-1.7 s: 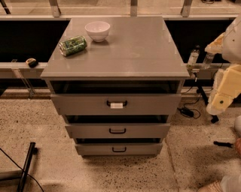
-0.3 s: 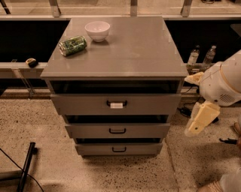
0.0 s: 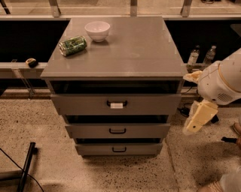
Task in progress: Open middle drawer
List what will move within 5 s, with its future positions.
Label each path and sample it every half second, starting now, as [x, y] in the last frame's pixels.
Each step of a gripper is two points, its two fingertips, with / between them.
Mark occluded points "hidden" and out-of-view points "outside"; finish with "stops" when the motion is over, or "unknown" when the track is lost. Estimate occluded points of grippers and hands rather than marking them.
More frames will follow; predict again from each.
robot gripper: [183, 77]/[185, 133] [172, 87]/[174, 140] [165, 92]/[167, 143] [161, 95]/[162, 143] [156, 104]/[157, 148] [153, 113]/[153, 153] [153, 116]/[153, 154] [151, 120]/[153, 156] [149, 120]/[151, 153] [146, 118]/[150, 148] [145, 120]/[148, 144]

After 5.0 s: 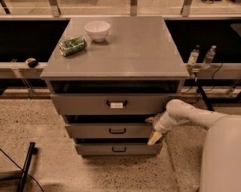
grey drawer with black handle: [117, 128] [117, 128] [117, 128] [117, 128] [117, 128] [117, 128] [117, 128] [117, 128] [117, 130] [117, 132] [117, 136]
robot gripper: [145, 120]/[148, 144] [144, 122]/[148, 144] [144, 125]/[148, 146] [144, 127]/[149, 151] [145, 126]/[151, 156] [145, 119]/[150, 155] [145, 117]/[148, 150] [143, 121]/[145, 144] [144, 126]/[145, 145] [145, 130]/[147, 150] [146, 139]/[149, 160]

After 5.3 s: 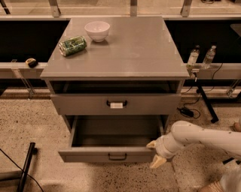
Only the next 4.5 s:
grey drawer with black handle: [117, 140] [117, 143] [117, 144] [117, 144] [117, 144] [117, 145] [117, 147] [117, 150] [117, 152] [117, 152]
robot gripper: [146, 146]/[151, 167] [148, 145]/[153, 168] [145, 140]/[149, 158] [142, 139]/[144, 150] [139, 143]/[140, 149] [138, 150]/[140, 155] [140, 156]/[142, 160] [142, 162]/[144, 166] [146, 167]/[148, 170] [151, 160]/[152, 167]

